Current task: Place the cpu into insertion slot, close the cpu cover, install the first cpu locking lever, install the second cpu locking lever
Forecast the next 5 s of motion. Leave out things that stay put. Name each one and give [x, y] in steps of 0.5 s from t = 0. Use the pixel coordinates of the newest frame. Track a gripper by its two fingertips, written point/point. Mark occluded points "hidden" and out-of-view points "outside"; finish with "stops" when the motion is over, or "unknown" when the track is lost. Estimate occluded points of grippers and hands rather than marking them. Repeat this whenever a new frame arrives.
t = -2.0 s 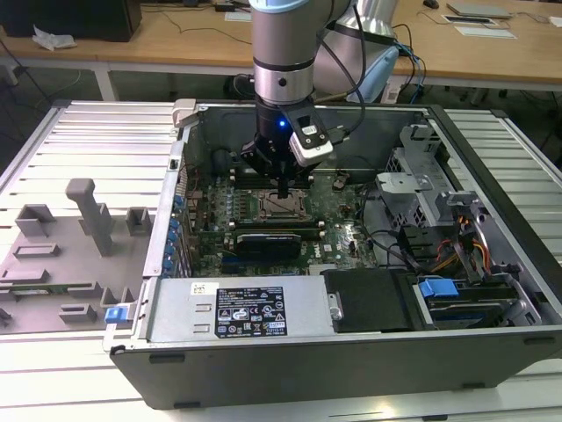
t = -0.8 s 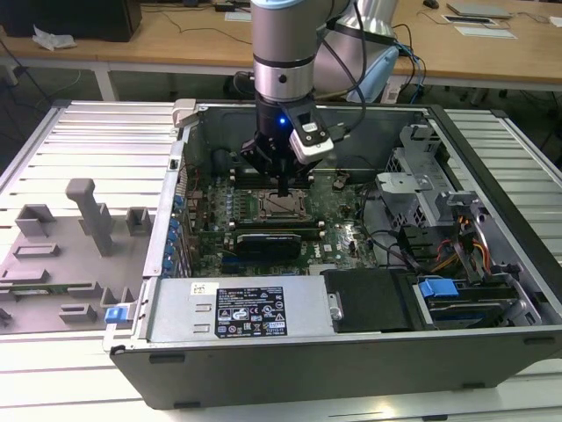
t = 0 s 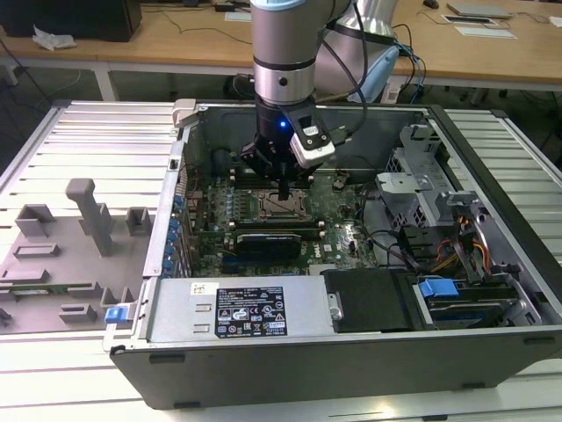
gripper: [284, 197]/[284, 197] [284, 201]/[284, 201] [284, 204]/[283, 204] [279, 206]/[279, 206] [279, 206]/[278, 206] [275, 206]/[275, 206] [274, 209]/[273, 209] [272, 210]/[271, 210] [269, 212]/[268, 212] stops

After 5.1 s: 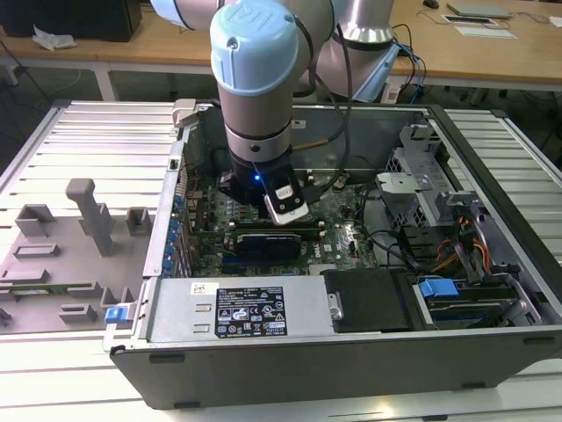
gripper: [265, 214]/[265, 214] [262, 216]/[262, 216] [260, 216]/[260, 216] [259, 216]/[259, 216] [258, 214]/[258, 214] [258, 213]/[258, 213] [258, 204]/[258, 204] [259, 200]/[258, 200] [261, 199]/[261, 199] [268, 200]/[267, 200] [271, 203]/[270, 202]

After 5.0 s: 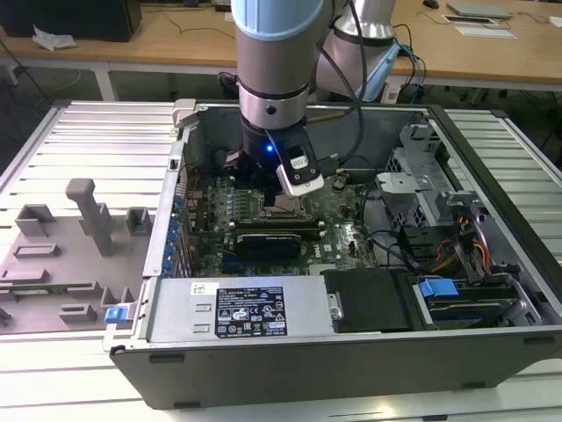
gripper: [271, 203]/[270, 202] [270, 207]/[270, 207] [267, 210]/[267, 210] [264, 214]/[264, 214] [263, 215]/[262, 215] [261, 217]/[261, 217] [258, 217]/[258, 217] [256, 217]/[255, 217] [256, 216]/[256, 216] [256, 209]/[256, 209] [256, 206]/[256, 206]

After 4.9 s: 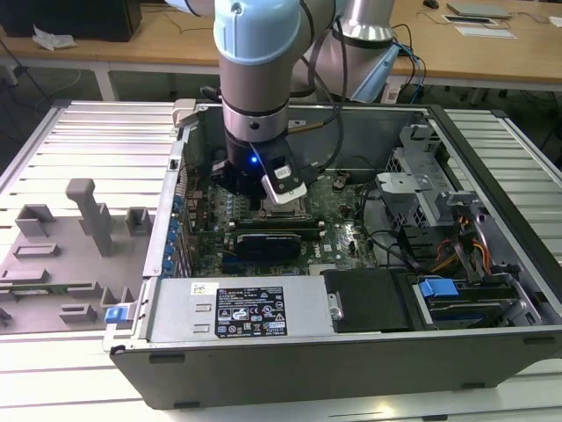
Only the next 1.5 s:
gripper: [256, 206]/[256, 206] [265, 207]/[265, 207] [277, 207]/[276, 207] [280, 204]/[280, 204]

